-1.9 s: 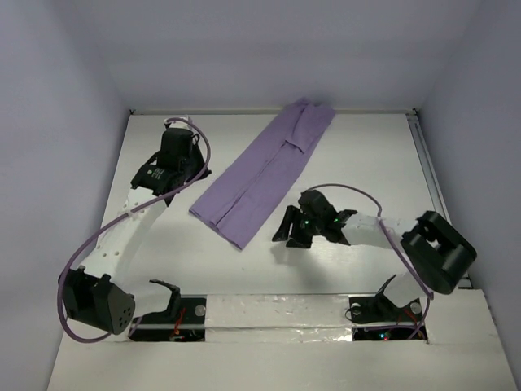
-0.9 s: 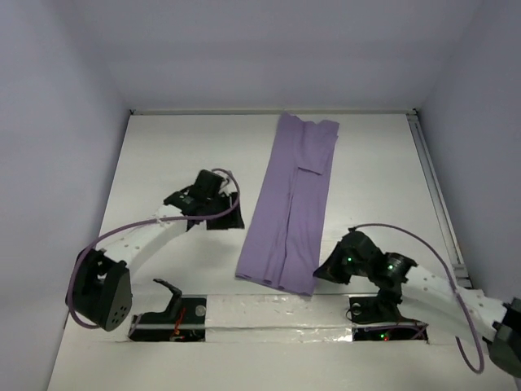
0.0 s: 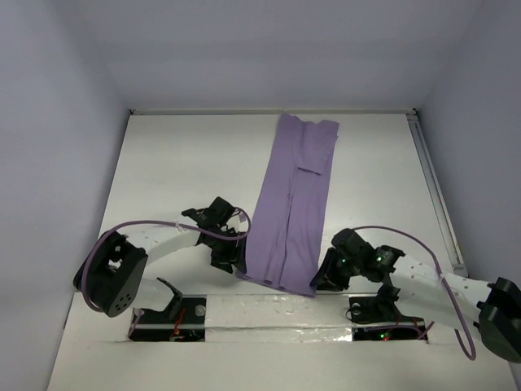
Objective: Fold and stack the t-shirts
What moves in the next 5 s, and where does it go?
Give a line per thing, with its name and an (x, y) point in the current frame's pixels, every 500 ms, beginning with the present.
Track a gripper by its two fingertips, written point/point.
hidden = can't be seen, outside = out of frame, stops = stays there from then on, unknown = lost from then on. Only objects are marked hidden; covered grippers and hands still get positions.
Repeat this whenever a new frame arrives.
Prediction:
purple t-shirt: (291, 207) (292, 205) (296, 189) (298, 176) (298, 170) (298, 169) stops
left gripper: (231, 273)/(245, 272) (239, 271)/(245, 270) (251, 233)/(255, 232) (261, 188)/(264, 187) (266, 161)/(269, 160) (257, 158)/(273, 156) (253, 173)/(270, 170) (255, 195)/(263, 193) (256, 204)/(260, 203) (253, 206)/(260, 204) (248, 207)/(261, 205)
right gripper: (310, 284)/(317, 289) (310, 287)/(316, 291) (314, 255)/(318, 258) (323, 212)/(325, 214) (328, 180)/(331, 183) (328, 166)/(335, 170) (317, 166)/(325, 170) (301, 172)/(306, 175) (301, 158)/(305, 161) (311, 158)/(316, 161) (314, 193)/(323, 198)

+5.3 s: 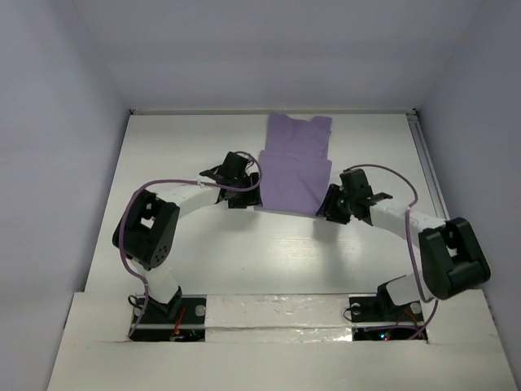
purple t-shirt: (295, 166) (295, 166) (295, 166) (297, 186) (298, 174) (302, 163) (300, 152) (300, 152) (299, 157) (299, 177) (298, 185)
left gripper: (245, 208)/(262, 205) (249, 211)/(260, 208) (256, 209)/(260, 208) (254, 216)/(257, 214) (264, 166)/(267, 164) (269, 139)/(272, 136) (260, 128)/(265, 124) (256, 139)/(268, 133) (285, 166)/(292, 164) (273, 188)/(279, 186) (274, 172)/(280, 170)
right gripper: (316, 214)/(327, 220) (315, 211)/(325, 217) (318, 214)/(321, 217) (322, 230)/(325, 232) (329, 188)/(331, 191) (333, 147)/(335, 149) (327, 127)/(332, 131) (326, 134)/(337, 141) (313, 166)/(316, 168) (314, 195)/(317, 197) (318, 179)/(320, 181)

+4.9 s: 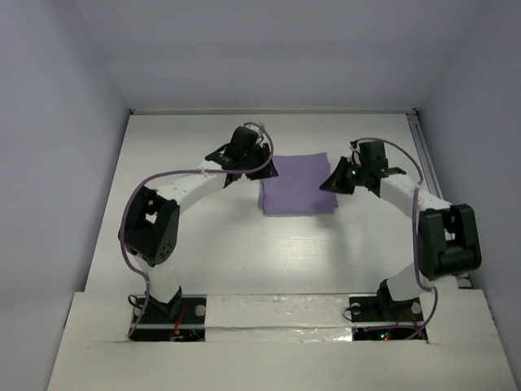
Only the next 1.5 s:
left gripper: (273, 177)/(278, 174) (274, 163)/(280, 160) (259, 153)/(261, 143) (241, 121)/(220, 81)
right gripper: (319, 187)/(322, 190) (316, 161)/(319, 164) (326, 154)/(334, 160) (344, 122)/(373, 143)

